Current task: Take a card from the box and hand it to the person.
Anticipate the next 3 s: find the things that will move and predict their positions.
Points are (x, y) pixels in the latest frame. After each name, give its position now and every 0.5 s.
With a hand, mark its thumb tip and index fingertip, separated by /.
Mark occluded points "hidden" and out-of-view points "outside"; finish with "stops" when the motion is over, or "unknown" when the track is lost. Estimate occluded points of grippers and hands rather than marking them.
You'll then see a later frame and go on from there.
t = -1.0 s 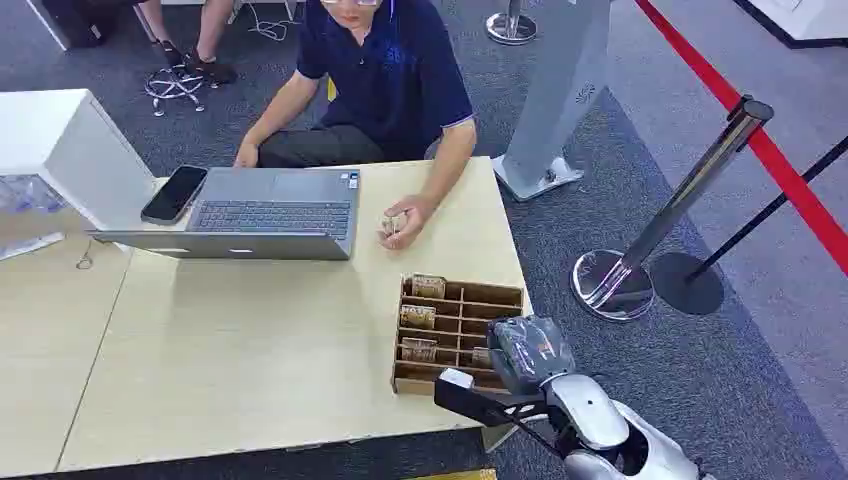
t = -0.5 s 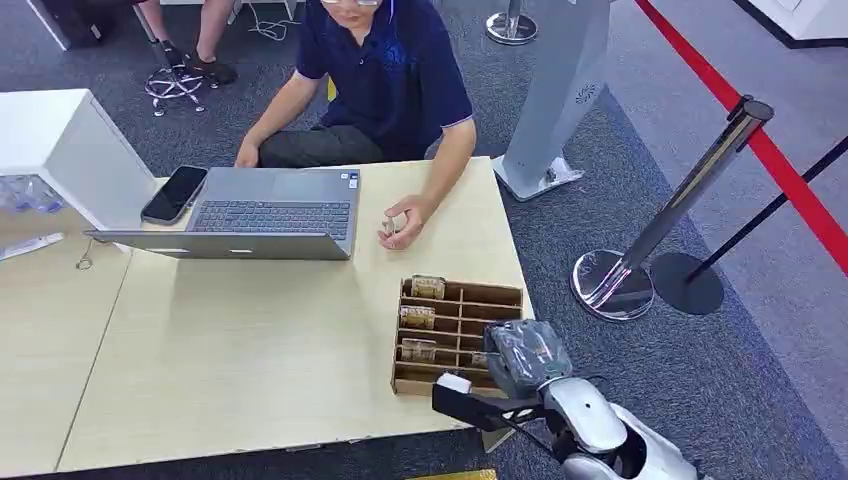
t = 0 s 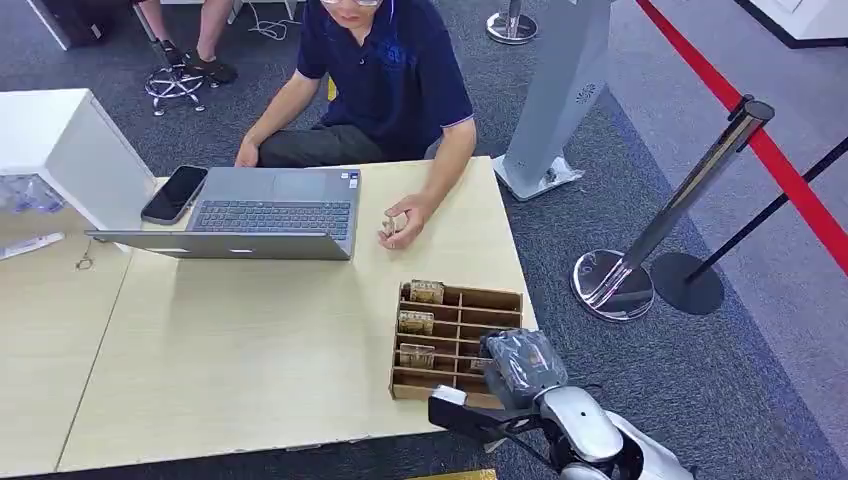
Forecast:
small printed card: (488, 365) (485, 369) (478, 359) (467, 330) (450, 291) (430, 243) (424, 217)
five-fingered robot hand: (488, 367)/(482, 351) (484, 373)/(477, 358) (476, 365)/(469, 350) (464, 335)/(460, 321) (448, 295)/(446, 281) (430, 247)/(430, 233) (424, 223)/(425, 210)
human hand on the right: (386, 214)/(379, 232) (386, 214)/(379, 232) (386, 214)/(379, 232) (386, 214)/(379, 232) (389, 218)/(379, 231) (395, 227)/(386, 224) (408, 219)/(401, 214)

